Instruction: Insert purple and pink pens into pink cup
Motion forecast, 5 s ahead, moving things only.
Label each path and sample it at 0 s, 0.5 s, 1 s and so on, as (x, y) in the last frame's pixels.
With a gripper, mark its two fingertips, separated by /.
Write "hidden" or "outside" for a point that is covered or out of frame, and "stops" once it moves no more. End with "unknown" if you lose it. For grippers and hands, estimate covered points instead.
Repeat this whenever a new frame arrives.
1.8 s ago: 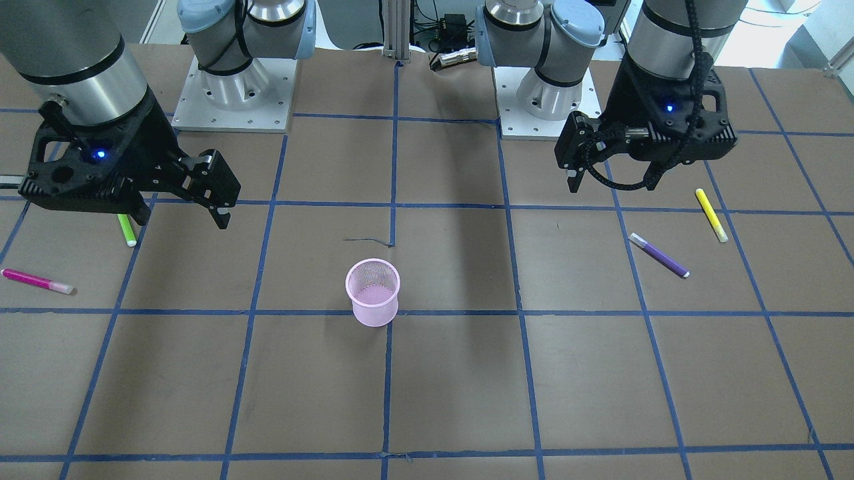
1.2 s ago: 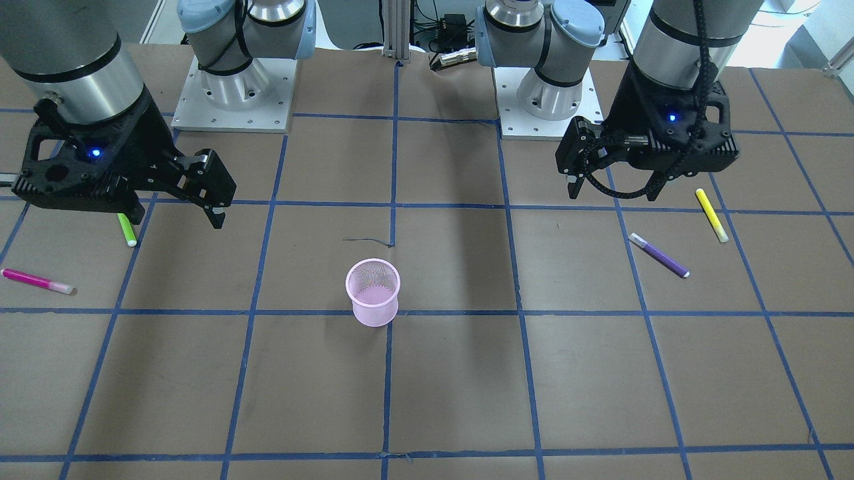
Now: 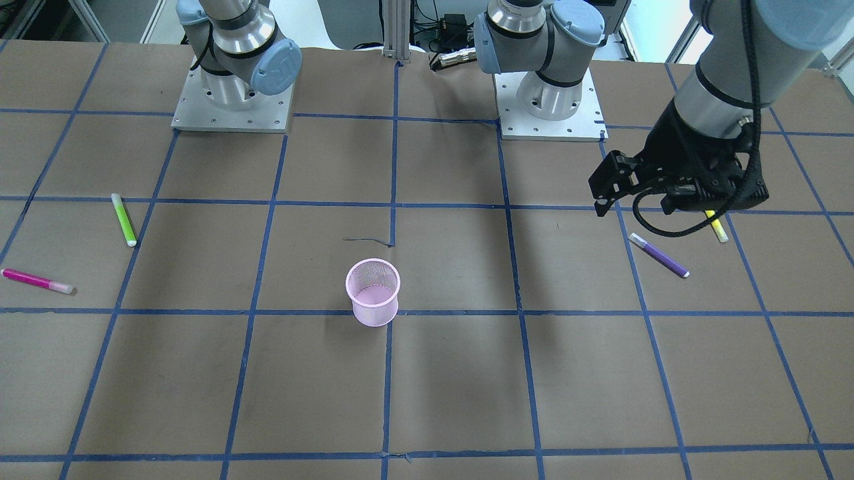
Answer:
pink pen: (37, 281) (37, 281) (37, 281) (37, 281) (37, 281) (37, 281) (42, 277) (43, 269) (30, 264) (39, 255) (161, 261)
purple pen: (659, 255) (659, 255) (659, 255) (659, 255) (659, 255) (659, 255) (659, 255) (660, 254) (666, 252) (674, 248) (675, 238)
robot's left gripper: (660, 209)/(600, 211) (694, 216)/(651, 227) (698, 228)/(666, 244) (687, 241)/(662, 259) (687, 259)/(663, 278) (683, 260)/(663, 276) (677, 263)/(661, 275) (672, 267)/(668, 271) (681, 267)/(677, 270) (689, 260)/(684, 264) (693, 251)/(687, 254)
robot's right gripper: outside outside outside (27, 241)/(5, 283) (30, 246)/(10, 285) (31, 252)/(14, 285) (32, 256)/(19, 282) (28, 265)/(24, 273) outside (2, 236)/outside (126, 227)/(118, 237)

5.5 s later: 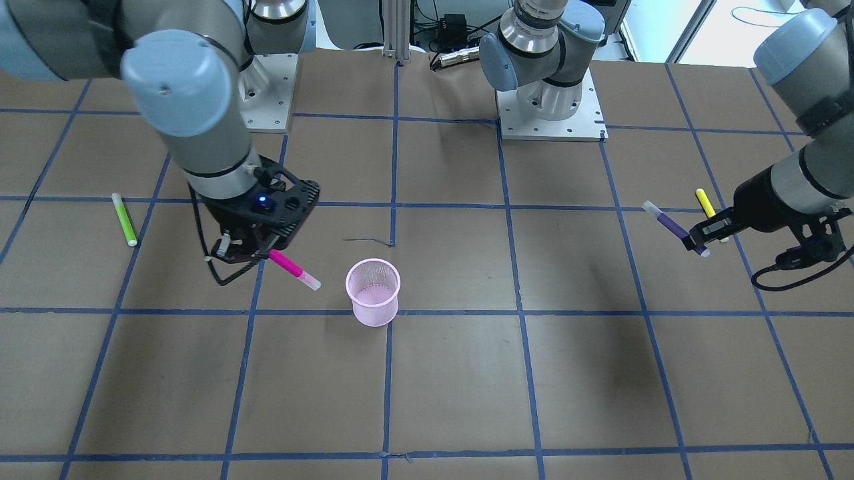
pink pen: (291, 267) (316, 266) (341, 266) (358, 272) (366, 285) stops
purple pen: (677, 228) (677, 227) (678, 227) (675, 226) (669, 226) (622, 239) (544, 263) (469, 279) (414, 280) (403, 282) (391, 283)
robot's left gripper: (692, 243)/(685, 246) (691, 241)/(684, 243) (693, 240)/(685, 242) (693, 239)/(685, 242) (692, 238)/(684, 240) (658, 251)/(649, 251) (573, 278)/(562, 278) (481, 287)/(471, 289) (427, 288)/(417, 291) (408, 293)/(399, 296) (401, 288)/(392, 291)
robot's right gripper: (266, 244)/(259, 252) (326, 232)/(321, 240) (343, 242)/(339, 250) (344, 251)/(338, 262) (336, 241)/(309, 280) (257, 232)/(205, 272) (176, 192)/(103, 219) (202, 197)/(130, 196) (241, 202)/(172, 196) (249, 203)/(180, 198) (250, 203)/(181, 199)

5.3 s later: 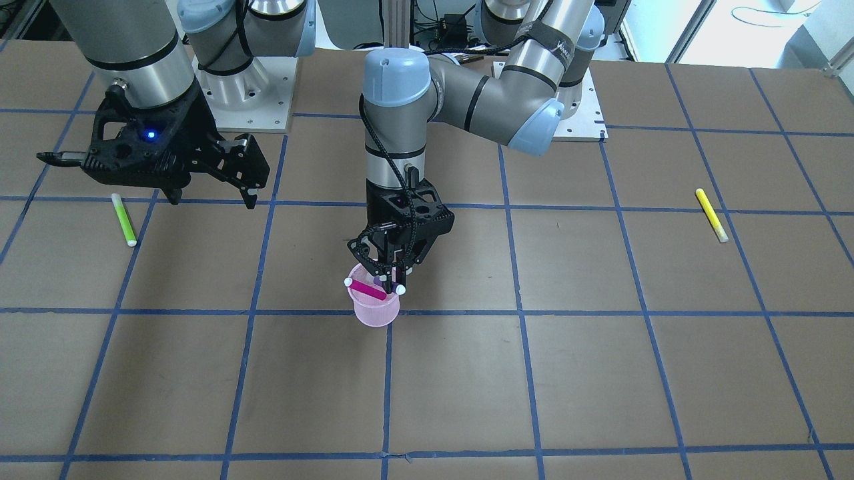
robot's left gripper: (398, 287)/(389, 289) (411, 279)/(379, 288) (462, 270)/(410, 284) (540, 230)/(482, 238) (584, 189)/(523, 189) (601, 173)/(539, 171) (600, 163)/(538, 160) (602, 147)/(539, 144) (602, 138)/(539, 135) (605, 121)/(542, 118) (606, 118)/(543, 114)

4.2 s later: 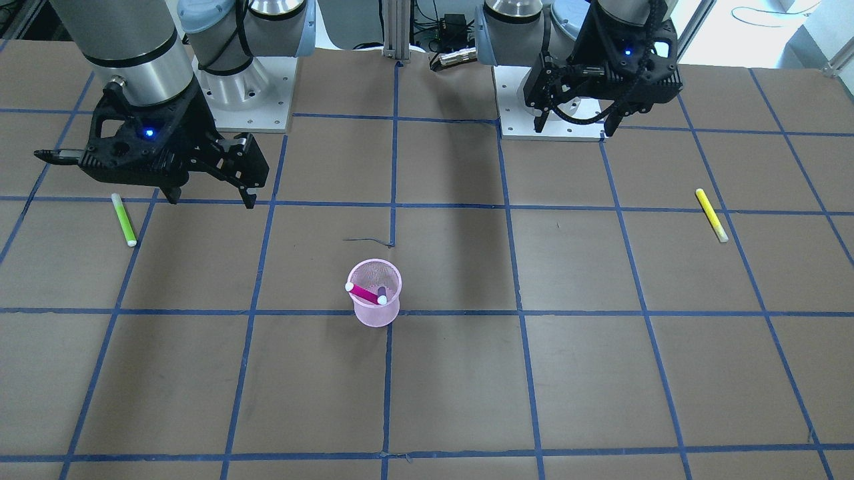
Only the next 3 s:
robot's left gripper: (603, 133)/(540, 129) (606, 119)/(542, 116) (606, 118)/(543, 114) (607, 118)/(544, 115) (611, 125)/(547, 123) (621, 162)/(555, 160) (624, 184)/(556, 182)

